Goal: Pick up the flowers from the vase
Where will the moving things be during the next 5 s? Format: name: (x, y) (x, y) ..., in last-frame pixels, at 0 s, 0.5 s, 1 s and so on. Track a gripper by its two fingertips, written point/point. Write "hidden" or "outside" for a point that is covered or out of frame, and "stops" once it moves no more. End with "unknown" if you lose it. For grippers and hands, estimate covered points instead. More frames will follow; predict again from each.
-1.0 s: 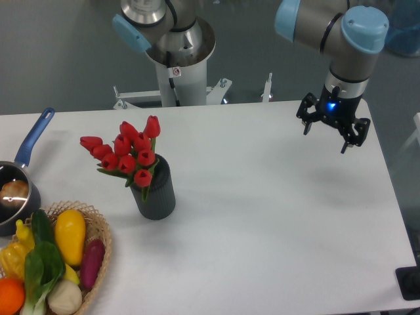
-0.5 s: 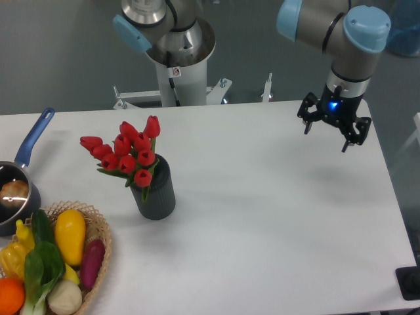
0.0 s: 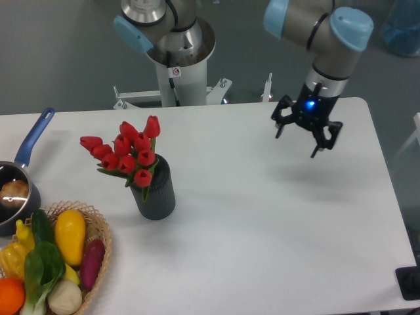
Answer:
red tulip bouquet: (129, 156) (129, 156) (129, 156) (129, 156) (128, 155) (123, 156) (121, 149) (113, 132) (102, 105) (132, 97) (214, 123)
gripper: (313, 154)/(280, 137) (263, 164)/(233, 142) (216, 166)/(188, 140) (187, 168)/(161, 139) (160, 169)/(137, 139) (142, 157)/(142, 157) (145, 150)/(145, 150) (132, 133)/(132, 133) (124, 107)/(124, 107) (141, 90)/(141, 90) (243, 108)/(243, 108)

